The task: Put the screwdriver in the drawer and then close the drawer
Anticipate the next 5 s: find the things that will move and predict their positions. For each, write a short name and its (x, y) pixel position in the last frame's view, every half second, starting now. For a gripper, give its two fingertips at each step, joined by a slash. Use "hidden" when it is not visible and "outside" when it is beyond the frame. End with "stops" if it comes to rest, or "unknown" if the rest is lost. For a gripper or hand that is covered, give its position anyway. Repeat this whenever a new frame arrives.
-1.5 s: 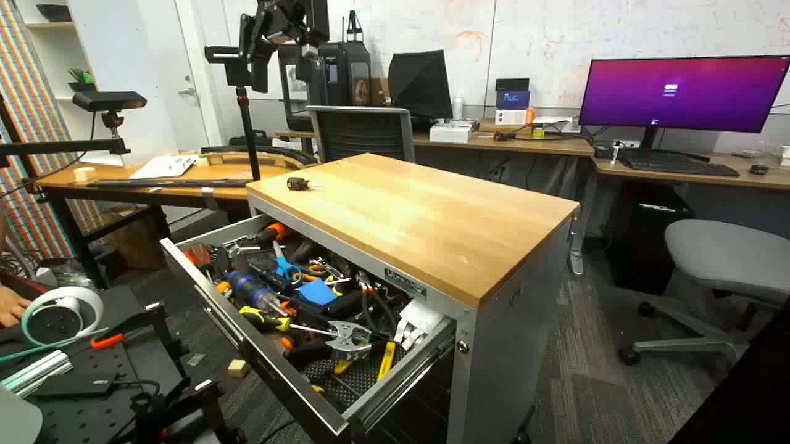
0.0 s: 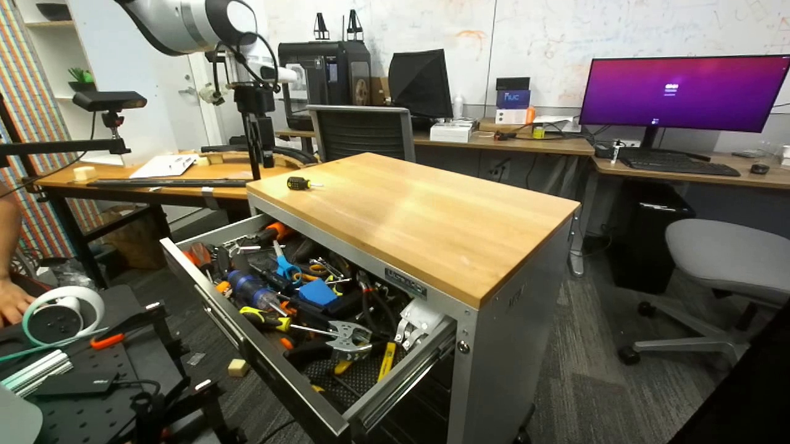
stubby black and yellow screwdriver: (299, 184) (299, 184) (297, 184) (278, 188) (237, 205) (237, 250) (238, 260) (238, 260) (242, 259) (264, 250) hidden
metal tool drawer with black front: (306, 314) (306, 314) (306, 314) (306, 314) (306, 314) (306, 314) (306, 314) (306, 314) (310, 313) (327, 306) (349, 294)
gripper: (270, 168)/(262, 163) (294, 181)/(291, 173) (316, 189)/(315, 183) (301, 191)/(300, 190) (261, 210)/(261, 210) (260, 220)/(257, 218) (200, 259)/(195, 249) (150, 284)/(144, 272) (183, 292)/(181, 290) (218, 268)/(218, 268) (263, 253)/(263, 253)

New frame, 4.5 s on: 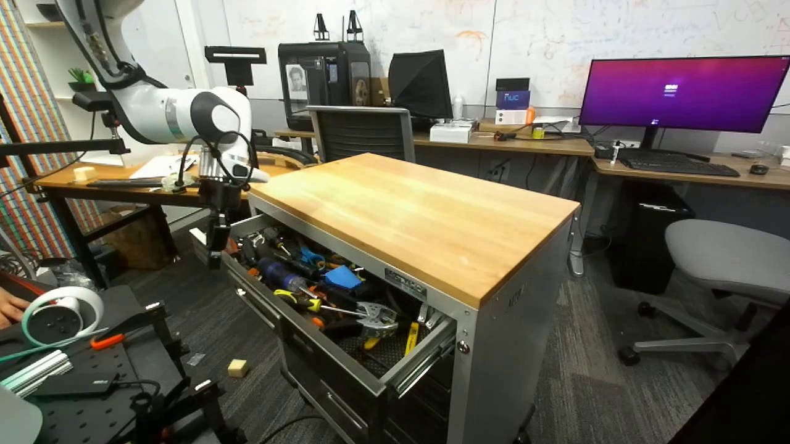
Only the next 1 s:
metal tool drawer with black front: (326, 307) (348, 294) (359, 288)
gripper: (215, 269)/(215, 269) (261, 254)/(260, 254) (289, 241)/(288, 241)

